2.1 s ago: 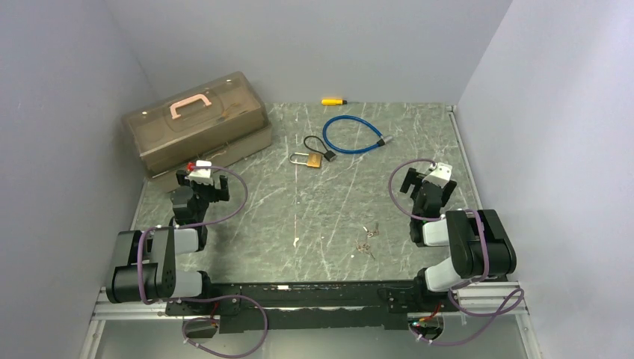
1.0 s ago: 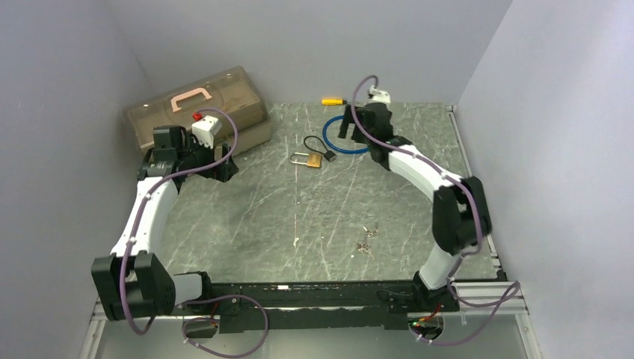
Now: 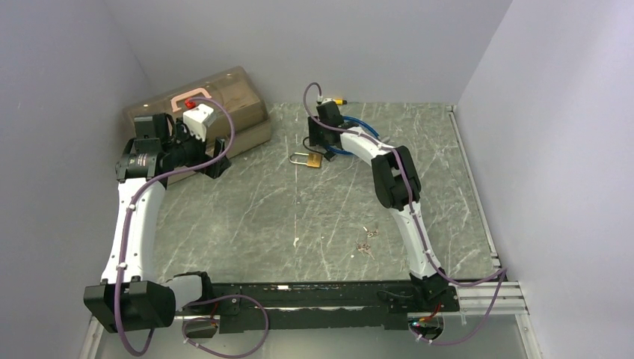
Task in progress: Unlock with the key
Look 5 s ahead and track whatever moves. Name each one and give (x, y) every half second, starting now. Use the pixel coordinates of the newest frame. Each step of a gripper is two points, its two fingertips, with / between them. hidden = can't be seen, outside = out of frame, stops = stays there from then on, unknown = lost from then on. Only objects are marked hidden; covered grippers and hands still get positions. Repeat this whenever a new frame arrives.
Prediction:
blue cable lock: (352, 136) (340, 150) (326, 171) (323, 179) stops
brass padlock: (307, 160) (297, 171) (281, 191) (276, 197) (276, 197) (278, 206) (282, 215) (285, 219) stops
small black cable padlock: (320, 149) (311, 164) (298, 190) (295, 201) (295, 201) hidden hidden (295, 201) stops
robot's left gripper: (206, 149)/(230, 163) (207, 158)/(231, 172) (220, 178)/(240, 193) (224, 185)/(244, 201) (212, 176)/(234, 192) stops
robot's right gripper: (311, 144)/(325, 143) (307, 161)/(317, 160) (295, 195)/(304, 192) (291, 188)/(310, 181) (260, 187)/(275, 179) (266, 208)/(273, 202) (277, 223)/(292, 211) (346, 229)/(363, 228) (360, 248)/(375, 249) (361, 250)/(373, 251) (350, 242)/(356, 242)

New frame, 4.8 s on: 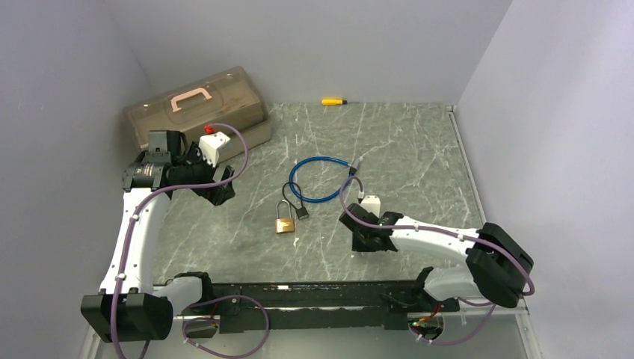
small bunch of silver keys: hidden hidden (371, 232) (369, 232) (364, 231) hidden hidden hidden (342, 227) (344, 223) (329, 207)
robot's left gripper: (213, 177)/(234, 194) (212, 176)/(233, 194) (213, 177)/(234, 194) (213, 177)/(234, 195) (213, 177)/(234, 195) (217, 179)/(237, 197) (230, 182)/(247, 202) (229, 181)/(247, 201) (228, 181)/(246, 201) (228, 181)/(246, 201) (248, 185)/(261, 206)
robot's right gripper: (356, 245)/(362, 245) (337, 235)/(352, 234) (367, 212)/(383, 216) (369, 228)/(380, 231) (353, 226)/(357, 226) (349, 219)/(350, 219) (349, 224)/(356, 224) (344, 228)/(353, 228) (347, 226)/(347, 226) (348, 220)/(349, 220) (330, 204)/(330, 204)

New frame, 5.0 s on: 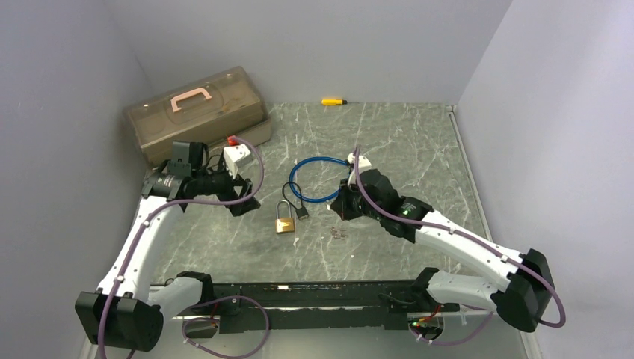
small bunch of silver keys: (330, 207) (302, 210) (289, 211) (285, 213) (285, 214) (283, 207) (281, 208) (283, 206) (284, 206) (286, 206) (293, 210)
robot's left gripper: (246, 184)/(260, 205) (272, 191)/(273, 229) (283, 194)/(284, 227) (288, 214)/(288, 217) (283, 217)/(283, 220) (277, 207)/(277, 207) (280, 210)/(280, 210) (282, 201)/(282, 201) (284, 198)/(284, 198) (284, 196)/(282, 196) (269, 164)/(271, 201)
robot's right gripper: (332, 205)/(332, 205) (301, 205)/(302, 205) (291, 209)/(291, 208) (285, 209)/(285, 208) (287, 211)/(287, 211) (288, 215)/(292, 200) (283, 210)/(289, 195) (285, 205)/(290, 199) (282, 208)/(282, 206) (287, 203)/(287, 203) (300, 207)/(300, 206)

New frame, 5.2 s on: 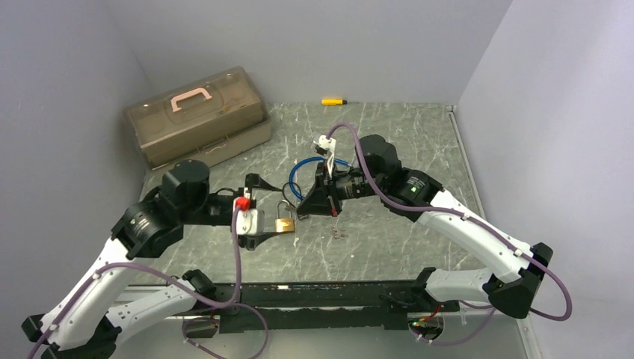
robot's left gripper: (281, 191)/(279, 231) (284, 207)/(282, 224) (284, 204)/(283, 219) (284, 203)/(283, 217) (284, 204)/(284, 208) (284, 199)/(283, 215) (283, 206)/(283, 208) stops
robot's right gripper: (297, 209)/(297, 209) (300, 217)/(300, 216) (294, 214)/(294, 214) (293, 213)/(293, 213) (292, 212)/(293, 211) (291, 211)/(291, 210) (289, 209)/(289, 208) (288, 212)/(290, 205) (292, 212)/(299, 191) (287, 212)/(289, 200) (287, 216)/(287, 207)

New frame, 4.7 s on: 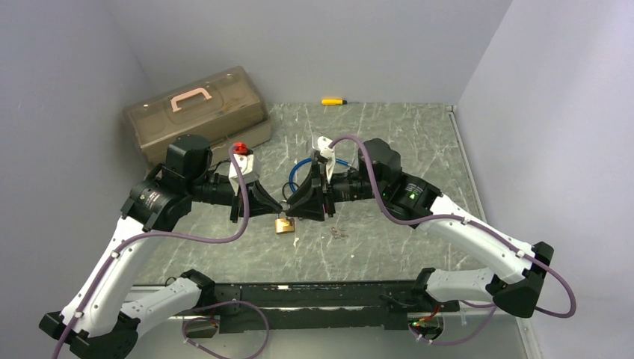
blue cable lock: (323, 179) (323, 179) (323, 179) (323, 179) (323, 179) (323, 179) (323, 179) (323, 179) (323, 179) (323, 178) (320, 165)
small bunch of silver keys: (284, 211) (284, 213) (283, 213) (316, 201) (343, 194) (363, 191) (365, 190) (373, 189) (377, 189) (380, 188) (387, 182)
robot's left gripper: (281, 210)/(281, 210) (281, 209)/(281, 209) (281, 208)/(281, 210) (282, 170)/(290, 199) (305, 151)/(313, 174) (326, 151)/(332, 171) (345, 161)/(351, 180) (340, 172)/(350, 192) (341, 173)/(350, 188) (346, 186)/(347, 186) (339, 180)/(339, 180)
robot's right gripper: (286, 212)/(287, 202) (287, 211)/(287, 210) (285, 212)/(285, 211) (313, 195)/(313, 195) (351, 186)/(352, 186) (365, 186)/(365, 186) (367, 185)/(368, 185) (375, 181)/(375, 181) (379, 179)/(379, 179) (381, 177)/(382, 177) (389, 170)/(389, 170)

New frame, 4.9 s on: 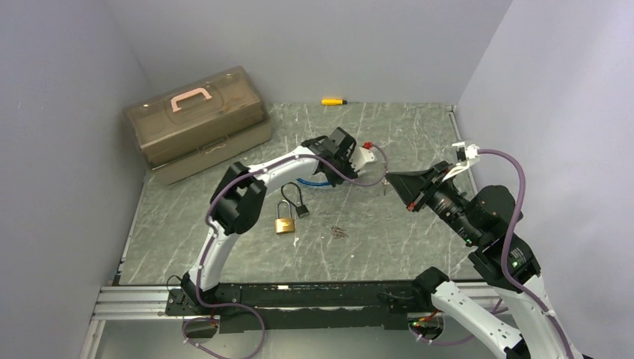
blue cable lock: (323, 169) (301, 144) (285, 188) (284, 205) (288, 216) (289, 212) (288, 217) (283, 244) (280, 259) (295, 238) (292, 236)
small bunch of silver keys: (385, 183) (396, 173) (364, 160) (340, 170) (319, 186) (316, 199) (320, 204) (327, 201) (339, 196) (350, 191) (353, 191)
robot's left gripper: (341, 182)/(341, 182) (301, 173)/(301, 173) (267, 220)/(267, 220) (271, 247)/(270, 249) (273, 248)/(272, 250) (276, 218)/(276, 220) (277, 212)/(277, 214) (276, 254)/(276, 256) (281, 261)/(281, 262) (298, 220)/(296, 226) (297, 220)/(296, 221)
robot's right gripper: (387, 172)/(388, 172) (398, 163)/(398, 162) (361, 154)/(362, 154) (350, 142)/(351, 142) (311, 185)/(311, 185) (314, 191)/(314, 191) (312, 196)/(312, 196) (338, 185)/(338, 185) (340, 190)/(340, 189) (349, 183)/(349, 183) (353, 182)/(354, 181)

